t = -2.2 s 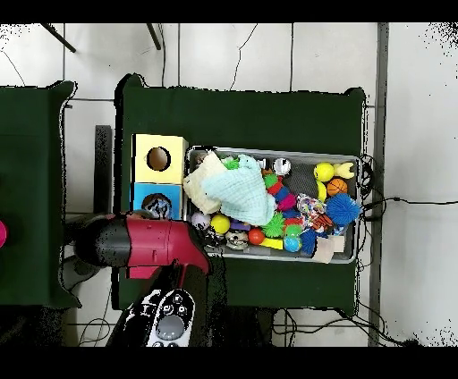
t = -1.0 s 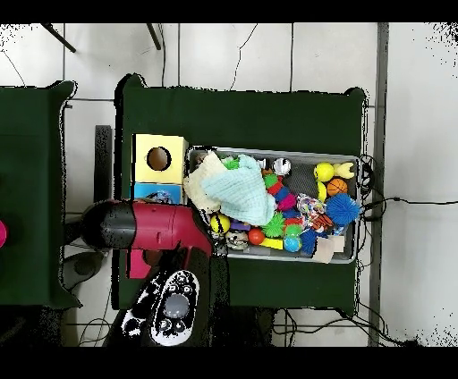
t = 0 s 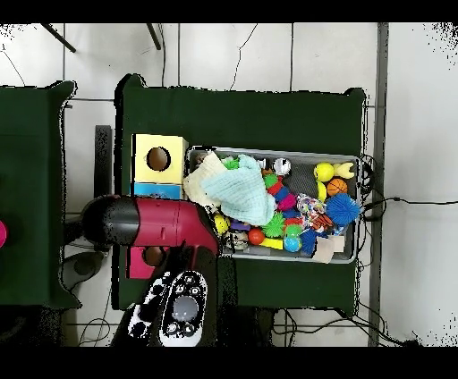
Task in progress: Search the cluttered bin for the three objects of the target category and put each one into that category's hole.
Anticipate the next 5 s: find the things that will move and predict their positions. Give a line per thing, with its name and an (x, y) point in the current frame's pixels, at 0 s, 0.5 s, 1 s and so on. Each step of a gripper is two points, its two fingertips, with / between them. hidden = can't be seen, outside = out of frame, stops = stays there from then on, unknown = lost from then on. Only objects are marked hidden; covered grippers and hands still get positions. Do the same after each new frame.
gripper: (155, 206)/(170, 209) (162, 200)/(177, 204) (169, 196)/(184, 201) (185, 193)/(200, 198) (215, 191)/(228, 197) (237, 192)/(251, 198) (252, 191)/(266, 197) (262, 194)/(275, 199) (261, 193)/(273, 198) (260, 190)/(268, 192) (263, 188)/(263, 188)

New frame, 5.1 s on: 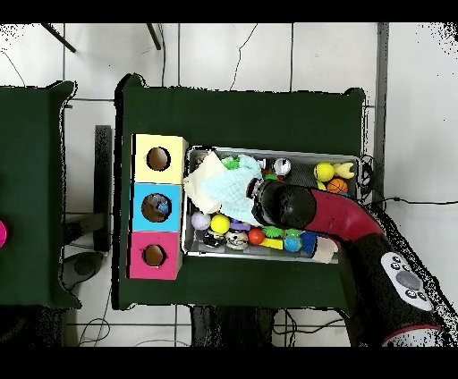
dark red soda can: (281, 167) (281, 167) (281, 167) (279, 166) (271, 165) (249, 166) (235, 170) stops
gripper: (263, 188)/(263, 188) (283, 186)/(283, 186) (302, 176)/(302, 176) (293, 172)/(293, 172) (284, 172)/(284, 172) (262, 175)/(262, 175) (235, 182)/(235, 182) (240, 190)/(240, 190) (267, 194)/(267, 194) (292, 204)/(292, 204) (302, 205)/(302, 205)

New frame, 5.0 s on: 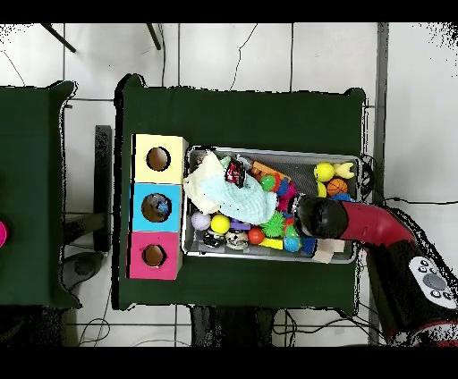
floral patterned cloth: hidden (311, 205) (311, 202) (316, 195) (317, 192) (315, 193) (319, 195) stops
gripper: (303, 204)/(303, 204) (301, 187)/(301, 187) (308, 182)/(308, 182) (317, 177)/(317, 177) (316, 175)/(316, 175) (312, 175)/(312, 175) (300, 193)/(300, 193) (297, 213)/(297, 213) (307, 226)/(307, 226) (309, 227)/(309, 227) (298, 224)/(298, 224)

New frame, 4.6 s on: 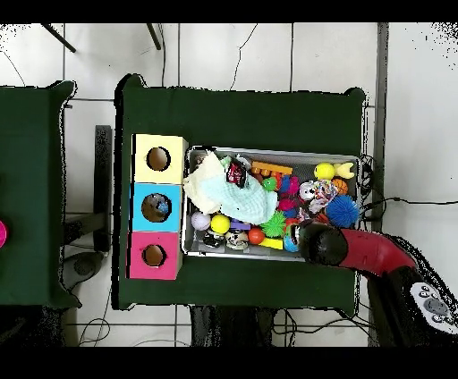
blue spiky ball: (343, 211) (343, 211) (343, 211) (343, 211) (343, 211) (343, 211) (343, 209) (341, 206) (340, 204) (336, 203) (328, 188)
small orange basketball: (339, 187) (339, 187) (339, 187) (339, 187) (339, 187) (339, 187) (339, 186) (339, 184) (339, 183) (338, 182) (329, 177)
yellow ball: (324, 172) (324, 172) (324, 172) (324, 172) (324, 172) (324, 172) (324, 172) (323, 172) (323, 172) (321, 171) (307, 170)
floral patterned cloth: (321, 195) (321, 195) (321, 195) (322, 194) (322, 194) (322, 193) (321, 193) (320, 192) (319, 191) (317, 189) (307, 192)
gripper: (307, 227)/(307, 227) (298, 224)/(298, 224) (293, 223)/(293, 223) (265, 228)/(265, 228) (235, 231)/(235, 231) (253, 233)/(253, 233) (301, 233)/(301, 233) (333, 226)/(333, 226) (342, 218)/(342, 218) (338, 215)/(338, 215) (334, 194)/(334, 194)

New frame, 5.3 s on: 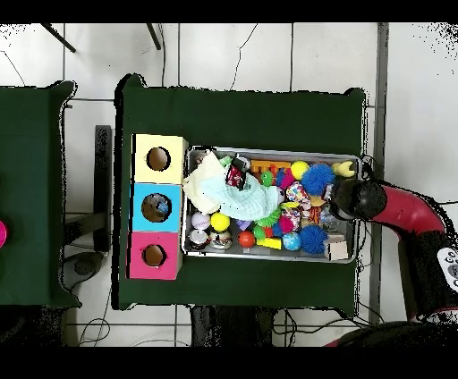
blue spiky ball: (318, 179) (317, 178) (296, 172) (285, 171) stops
floral patterned cloth: (298, 195) (298, 195) (284, 197) (273, 201) (276, 202) (289, 205) stops
gripper: (333, 192)/(333, 192) (330, 189)/(330, 189) (304, 183)/(304, 183) (277, 188)/(277, 188) (278, 191)/(278, 191) (303, 196)/(303, 196) (331, 203)/(331, 203) (344, 200)/(344, 200) (349, 203)/(349, 203) (356, 208)/(356, 208) (357, 213)/(357, 213)

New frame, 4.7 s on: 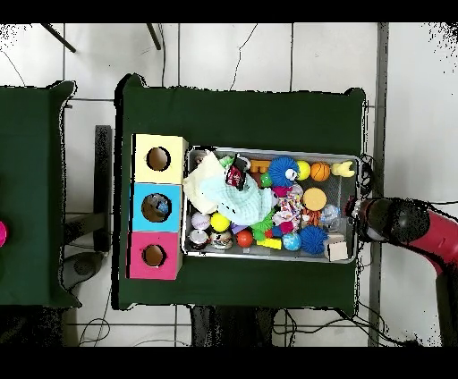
clear plastic bottle: (330, 215) (330, 215) (330, 215) (330, 215) (330, 215) (330, 215) (329, 215) (332, 211) (336, 205) stops
gripper: (357, 209)/(357, 209) (355, 216)/(355, 216) (345, 223)/(345, 223) (336, 228)/(336, 228) (329, 226)/(342, 230) (328, 226)/(341, 229) (316, 224)/(329, 226) (312, 221)/(324, 223) (318, 220)/(331, 223) (326, 220)/(339, 223) (333, 213)/(345, 217)

